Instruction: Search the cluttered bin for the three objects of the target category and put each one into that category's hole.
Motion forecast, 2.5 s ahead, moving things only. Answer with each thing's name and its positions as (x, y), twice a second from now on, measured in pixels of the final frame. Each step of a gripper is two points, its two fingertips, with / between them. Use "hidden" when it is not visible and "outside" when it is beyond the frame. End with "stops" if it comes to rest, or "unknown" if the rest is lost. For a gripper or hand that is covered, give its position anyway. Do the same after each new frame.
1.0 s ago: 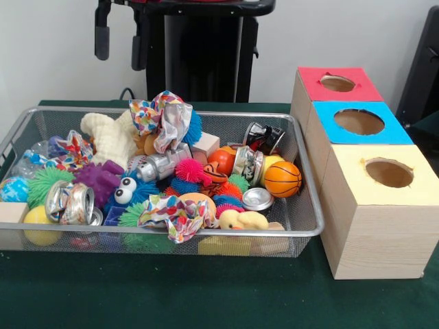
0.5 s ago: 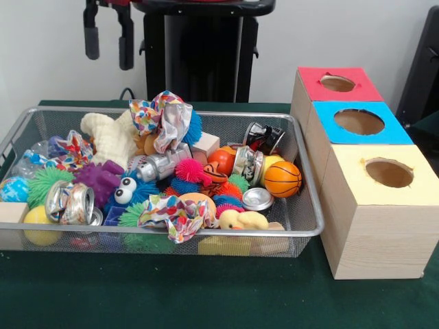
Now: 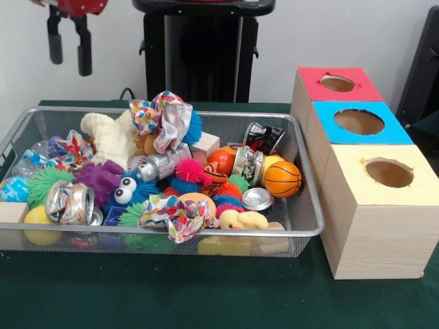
gripper: (74, 72)/(52, 64) (73, 90)/(53, 81) (97, 99)/(76, 91) (108, 102)/(87, 94) (109, 99)/(87, 92) (112, 109)/(90, 102)

